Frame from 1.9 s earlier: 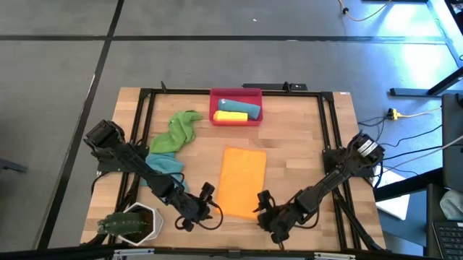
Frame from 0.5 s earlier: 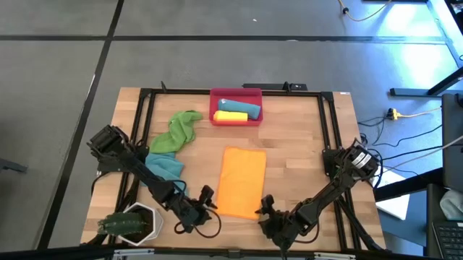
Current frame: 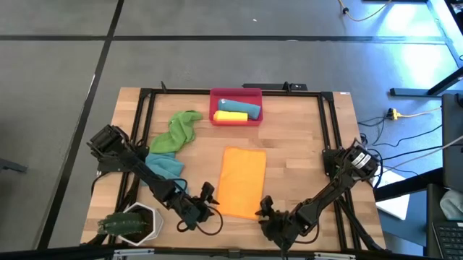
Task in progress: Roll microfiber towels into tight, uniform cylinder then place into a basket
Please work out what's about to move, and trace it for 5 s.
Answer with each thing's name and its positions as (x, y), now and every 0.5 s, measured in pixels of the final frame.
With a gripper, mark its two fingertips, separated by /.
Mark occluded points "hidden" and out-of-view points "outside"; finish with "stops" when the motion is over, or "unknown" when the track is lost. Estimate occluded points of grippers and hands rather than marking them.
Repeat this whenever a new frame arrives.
orange microfiber towel: (241, 182) (241, 182) (239, 177) (239, 175) (239, 174) (239, 174) (238, 175) (237, 187) (236, 186) (236, 179) (235, 174)
robot's left gripper: (219, 204)/(215, 213) (219, 205)/(214, 214) (218, 205)/(213, 213) (217, 201)/(212, 209) (217, 202)/(211, 209) (217, 203)/(213, 210) (216, 207)/(216, 207) (215, 219)/(215, 219) (215, 206)/(215, 206) (217, 185)/(217, 185) (215, 172)/(215, 172)
robot's right gripper: (259, 221)/(256, 213) (258, 217)/(257, 214) (255, 212)/(255, 212) (252, 206)/(252, 206) (252, 198)/(252, 198) (252, 196)/(252, 196) (253, 199)/(253, 199) (259, 219)/(259, 219) (259, 203)/(259, 203) (258, 180)/(258, 180) (253, 169)/(253, 169)

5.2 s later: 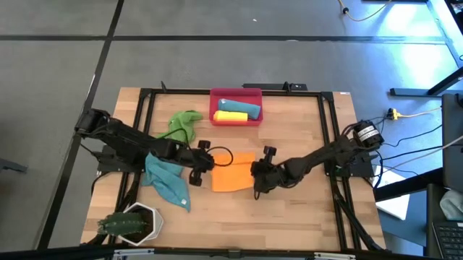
robot's left gripper: (214, 166)/(214, 166) (216, 155)/(216, 155) (218, 155)/(218, 155) (220, 148)/(219, 153) (219, 158)/(218, 164) (218, 178)/(217, 184) (224, 173)/(223, 179) (221, 167)/(219, 172) (202, 150)/(201, 155) stops
robot's right gripper: (253, 164)/(254, 164) (253, 156)/(253, 156) (255, 158)/(255, 157) (255, 158)/(257, 153) (253, 171)/(255, 166) (252, 176)/(255, 170) (247, 158)/(248, 157) (247, 158)/(247, 158) (252, 157)/(252, 157) (252, 156)/(252, 155) (249, 159)/(250, 159)

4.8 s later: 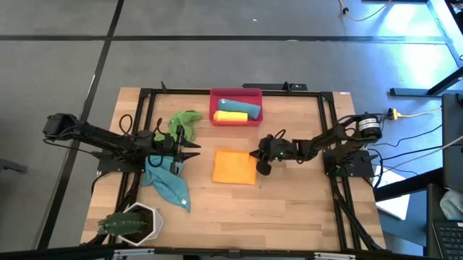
robot's left gripper: (201, 148)/(200, 153) (201, 147)/(201, 153) (201, 146)/(200, 152) (208, 150)/(208, 155) (219, 172)/(217, 178) (221, 177)/(218, 185) (216, 175)/(211, 183) (218, 178)/(213, 185) (220, 173)/(215, 180) (218, 175)/(216, 178) (217, 175)/(216, 176)
robot's right gripper: (250, 155)/(250, 154) (252, 172)/(252, 171) (252, 172)/(252, 172) (252, 173)/(252, 173) (254, 184)/(254, 182) (255, 189)/(254, 180) stops

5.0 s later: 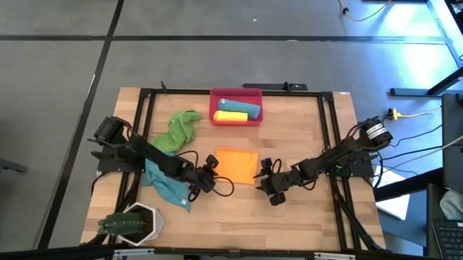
robot's left gripper: (217, 175)/(216, 176) (218, 174)/(218, 174) (218, 174)/(218, 174) (218, 176)/(218, 176) (218, 179)/(218, 179) (216, 179)/(216, 179) (214, 175)/(214, 175) (215, 171)/(214, 173) (217, 156)/(215, 162) (227, 164)/(226, 170) (232, 169)/(230, 175)
robot's right gripper: (256, 189)/(253, 179) (256, 184)/(254, 175) (256, 181)/(254, 174) (256, 179)/(255, 178) (255, 181)/(255, 181) (254, 186)/(254, 185) (255, 177)/(255, 177) (256, 173)/(256, 173) stops

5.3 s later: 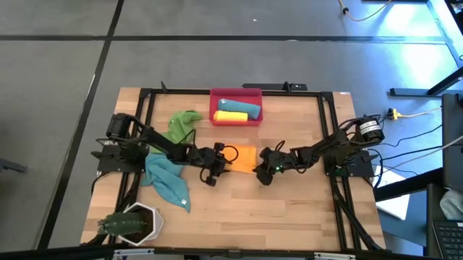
robot's right gripper: (253, 171)/(254, 171) (252, 170)/(253, 169) (245, 170)/(246, 164) (240, 178)/(239, 170) (240, 178)/(239, 167) (241, 168)/(240, 160) (241, 166)/(241, 160) (244, 166)/(244, 160) (242, 176)/(241, 165) (241, 170)/(241, 161) (241, 167)/(241, 157)

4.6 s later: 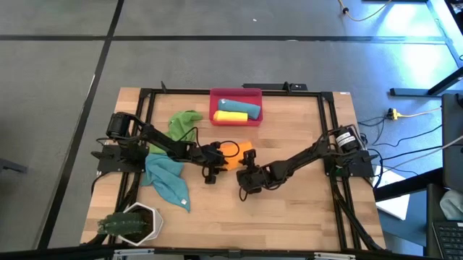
orange microfiber towel: (234, 156) (234, 156) (233, 157) (232, 160) (231, 164) (233, 166) stops
robot's left gripper: (227, 166)/(226, 171) (227, 166)/(226, 171) (227, 167)/(226, 172) (228, 162)/(227, 168) (228, 170)/(227, 176) (231, 175)/(230, 181) (230, 173)/(227, 183) (229, 170)/(227, 179) (228, 174)/(228, 174) stops
robot's right gripper: (241, 169)/(240, 160) (241, 166)/(241, 157) (242, 164)/(241, 161) (242, 167)/(242, 166) (240, 178)/(240, 177) (240, 176)/(240, 176) (239, 176)/(239, 176) (238, 176)/(238, 176) (238, 177)/(238, 175) (237, 172)/(237, 169) (240, 161)/(240, 156)

